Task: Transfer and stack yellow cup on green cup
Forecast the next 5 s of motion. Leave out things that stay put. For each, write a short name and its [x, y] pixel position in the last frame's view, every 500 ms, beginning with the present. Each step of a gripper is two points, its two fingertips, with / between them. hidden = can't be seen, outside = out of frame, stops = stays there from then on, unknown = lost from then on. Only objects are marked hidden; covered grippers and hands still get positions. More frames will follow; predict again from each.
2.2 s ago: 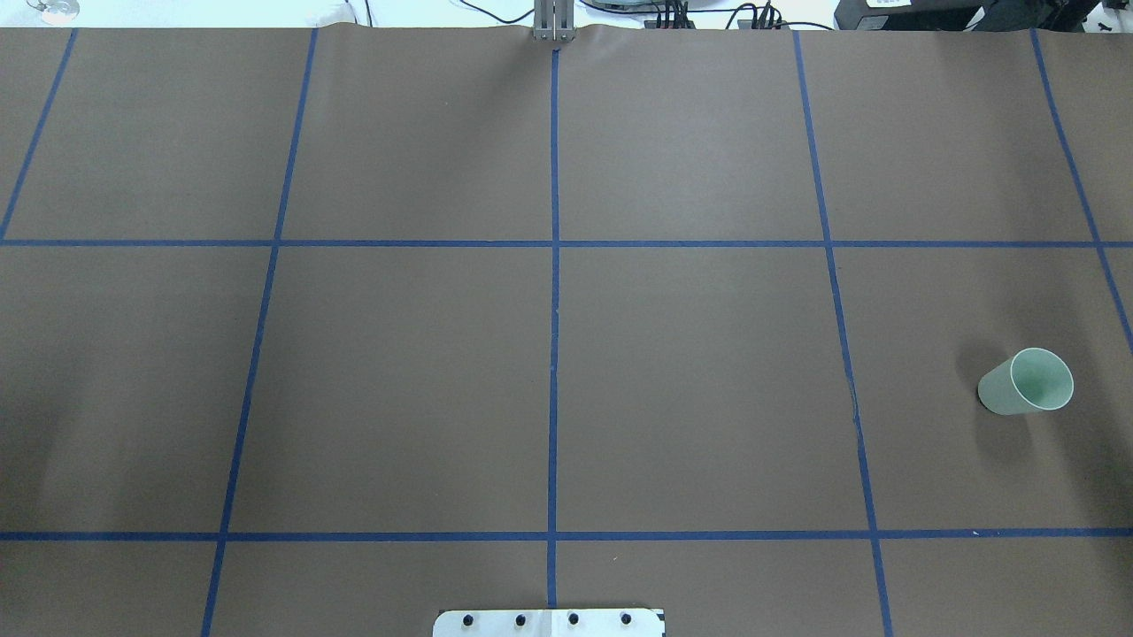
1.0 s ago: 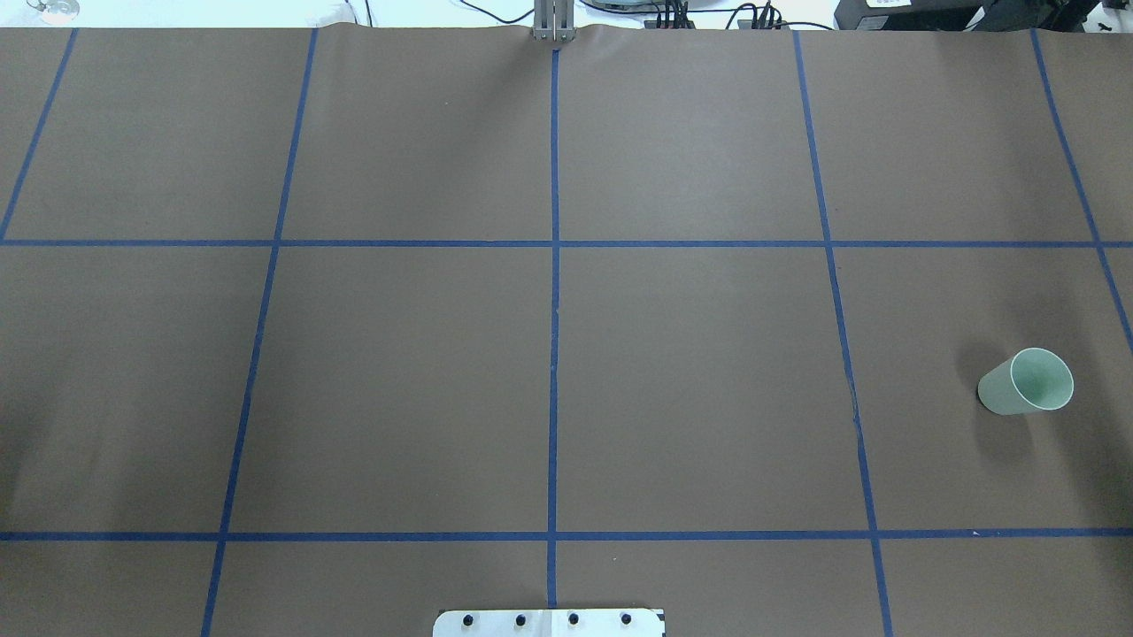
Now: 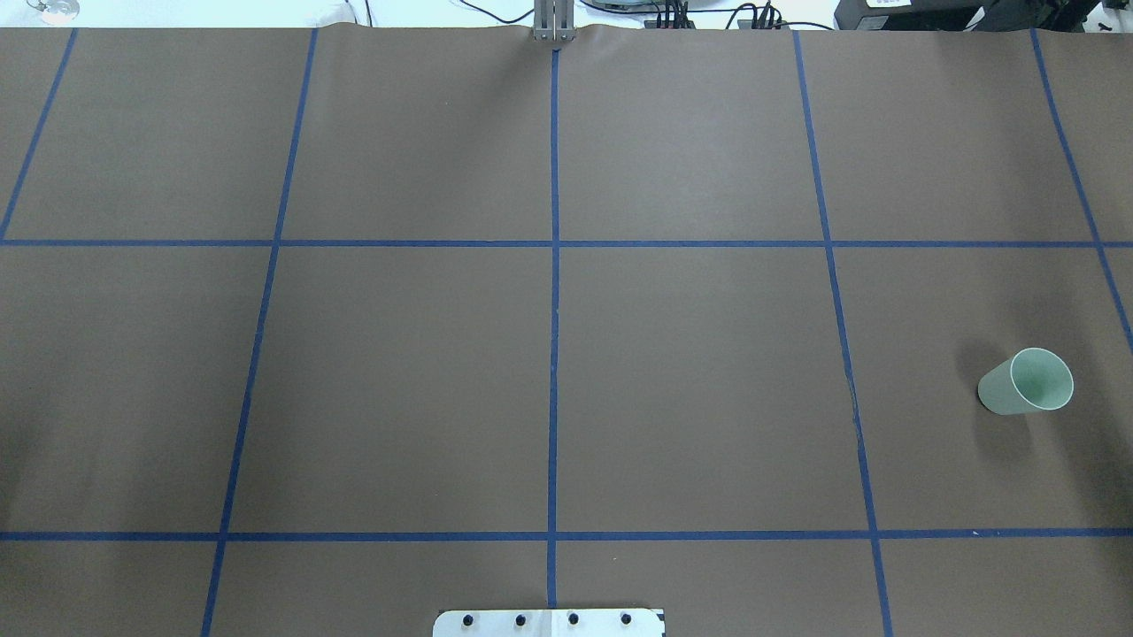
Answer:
yellow cup: hidden hidden hidden hidden hidden hidden hidden [5, 28] [52, 39] [171, 111] [319, 203]
robot's left gripper: outside outside outside outside outside outside outside outside [38, 26]/[81, 62] [152, 83]/[170, 133] [327, 194]/[327, 248]
robot's right gripper: outside outside outside outside outside outside outside outside outside outside [1090, 63]/outside

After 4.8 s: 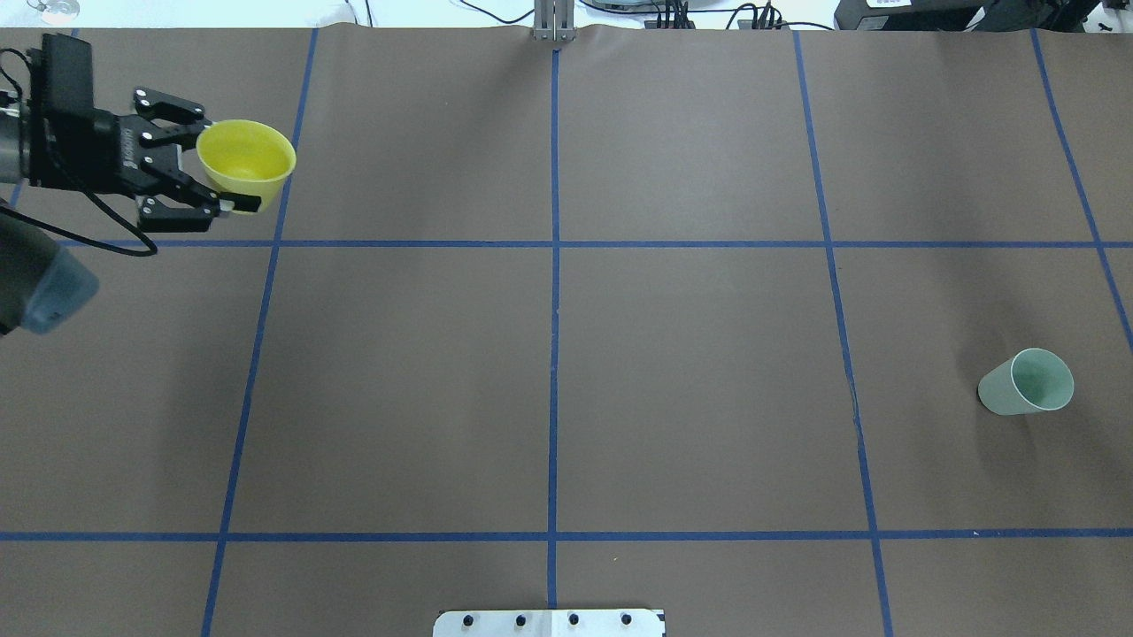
yellow cup: [246, 163] [392, 234] [486, 236] [499, 242] [511, 249] [514, 254] [518, 259] stops
robot's left gripper: [245, 144]/[251, 197] [400, 220]/[399, 276] [491, 216]/[496, 274] [510, 224]/[516, 279] [510, 232]/[516, 285] [513, 238]/[520, 290] [519, 242]/[526, 295] stops
robot's right gripper: outside [1029, 40]/[1089, 68] [880, 43]/[945, 71] [726, 100]/[797, 121] [610, 172]/[687, 186] [550, 199]/[630, 209] [529, 208]/[609, 216] [523, 232]/[603, 238] [523, 253]/[603, 257] [520, 273]/[598, 274] [527, 279]/[579, 278]

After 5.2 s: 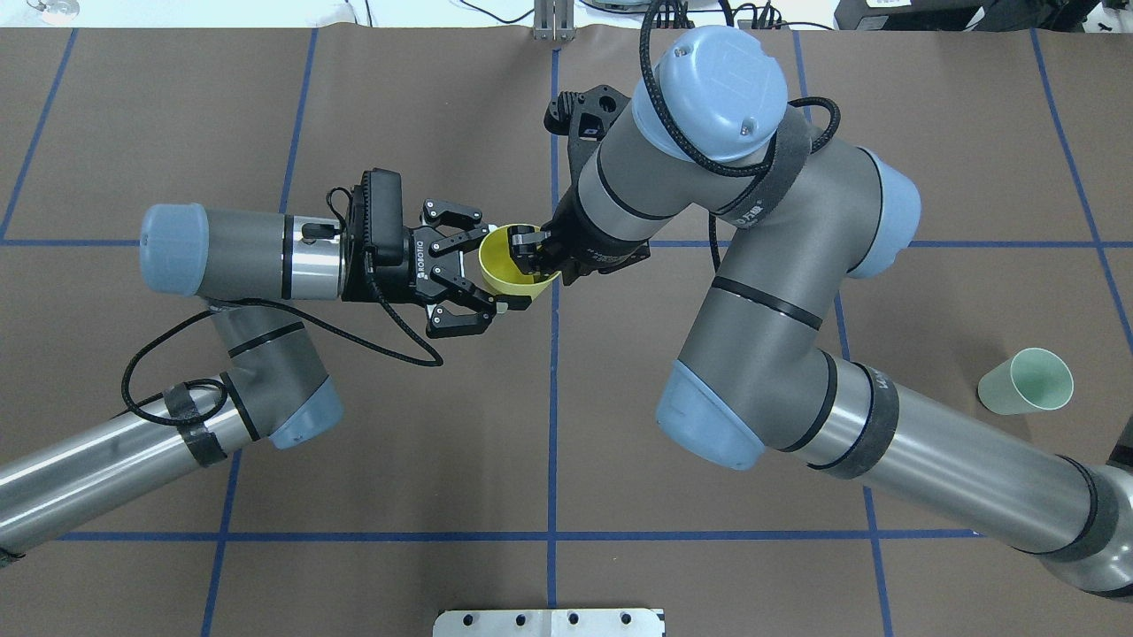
yellow cup: [521, 264] [524, 267] [533, 265] [570, 226] [678, 144] [814, 93] [917, 96] [976, 112] [1012, 143] [1050, 205] [1075, 272]
robot's left gripper: [523, 246]/[530, 300] [519, 236]/[528, 310] [517, 237]/[527, 309] [516, 237]/[526, 309] [503, 238]/[515, 306] [462, 180]/[490, 236] [326, 121]/[369, 164] [175, 118]/[228, 156] [24, 100]/[80, 141] outside outside
robot's right gripper: [534, 278]/[564, 278] [545, 275]/[549, 275] [556, 273]/[560, 272] [594, 229]/[597, 229] [686, 154]/[690, 154] [839, 101]/[842, 102] [948, 101]/[952, 102] [996, 114]/[999, 114] [1038, 147]/[1042, 147] [1070, 206]/[1073, 205] [1119, 292]/[1122, 292]

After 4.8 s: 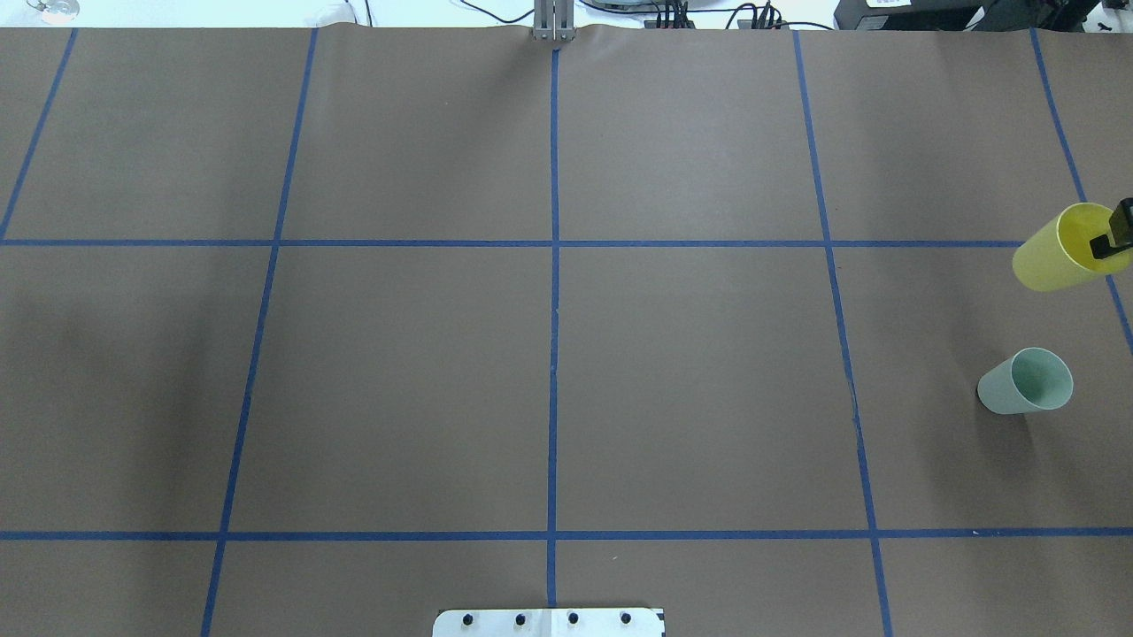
yellow cup: [1071, 246] [1079, 303] [1086, 355] [1081, 360] [1063, 368] [1041, 379] stops
robot's right gripper: [1094, 251]/[1097, 251] [1131, 330]/outside [1113, 358]/[1117, 358] [1106, 363]/[1109, 363] [1106, 365]/[1109, 365] [1082, 357]/[1124, 355] [1084, 317]/outside outside outside stops

